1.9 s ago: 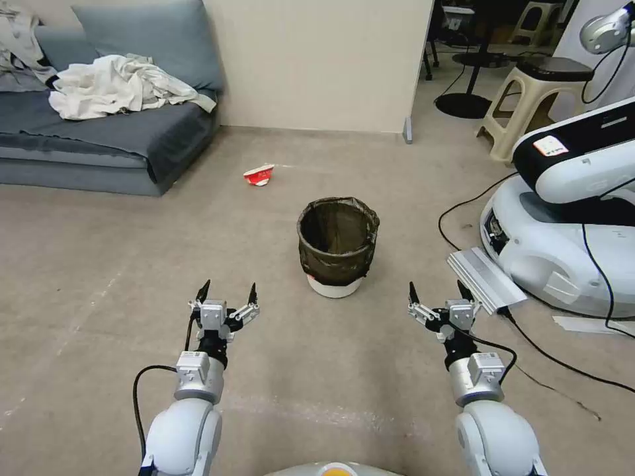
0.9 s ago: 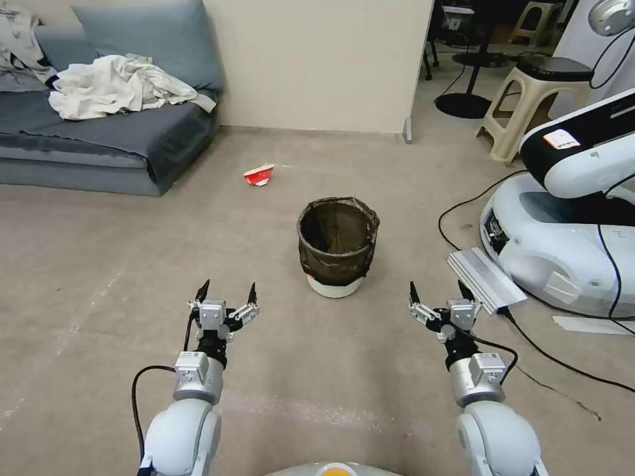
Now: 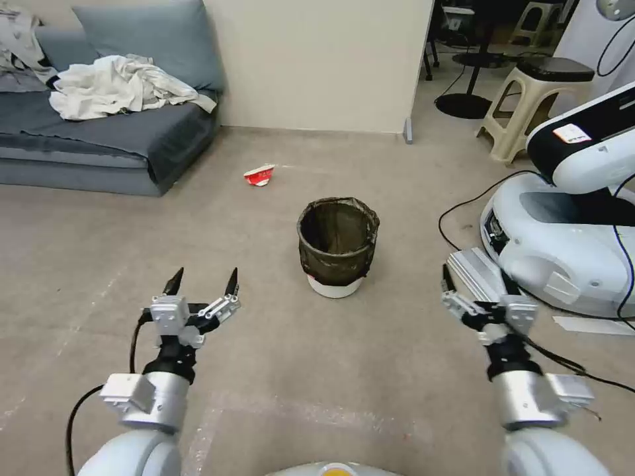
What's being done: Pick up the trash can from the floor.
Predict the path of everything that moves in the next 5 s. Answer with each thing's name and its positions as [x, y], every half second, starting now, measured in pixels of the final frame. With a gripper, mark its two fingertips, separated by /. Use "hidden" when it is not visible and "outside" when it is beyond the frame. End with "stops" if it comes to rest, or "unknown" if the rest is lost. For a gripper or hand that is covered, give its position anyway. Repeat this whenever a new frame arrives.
trash can with dark liner: [337, 246] [337, 246] [337, 246] [337, 247] [337, 258] [338, 272] [341, 292] [341, 306] stops
robot's left gripper: [199, 277]/[248, 277] [183, 270]/[237, 269] [183, 271]/[237, 271] [185, 273]/[237, 272] [185, 273]/[237, 273] [185, 274]/[237, 273] [185, 274]/[237, 273] [187, 272]/[238, 272] [215, 270]/[261, 271] [260, 286]/[298, 287] [283, 289]/[320, 288]
robot's right gripper: [475, 273]/[424, 272] [518, 258]/[459, 253] [512, 260]/[454, 255] [511, 260]/[453, 256] [510, 260]/[452, 256] [509, 260]/[452, 256] [508, 260]/[451, 256] [506, 260]/[449, 256] [499, 264]/[444, 261] [497, 265]/[443, 261] [498, 270]/[443, 266]

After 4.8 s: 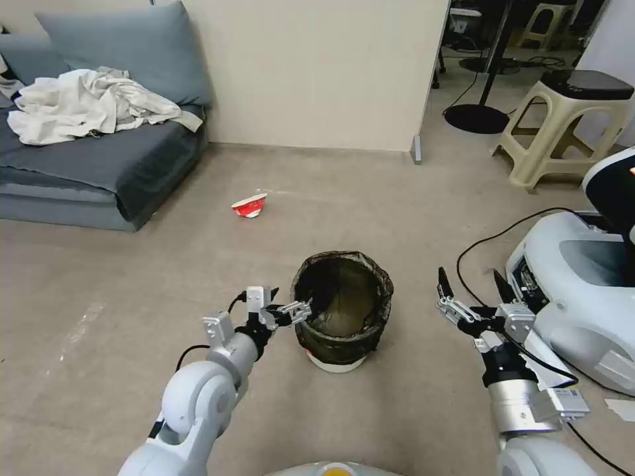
trash can with dark liner: [341, 309] [341, 309] [341, 309] [341, 309] [341, 309] [343, 309] [341, 309] [340, 310] [335, 307] [329, 296] [319, 286]
robot's left gripper: [281, 290]/[317, 290] [278, 285]/[315, 283] [277, 279]/[314, 279] [275, 289]/[311, 290] [276, 295]/[312, 296] [280, 297]/[313, 297] [291, 298]/[303, 298] [297, 300]/[299, 300] [292, 290]/[292, 290] [286, 281]/[287, 281] [272, 275]/[273, 275]

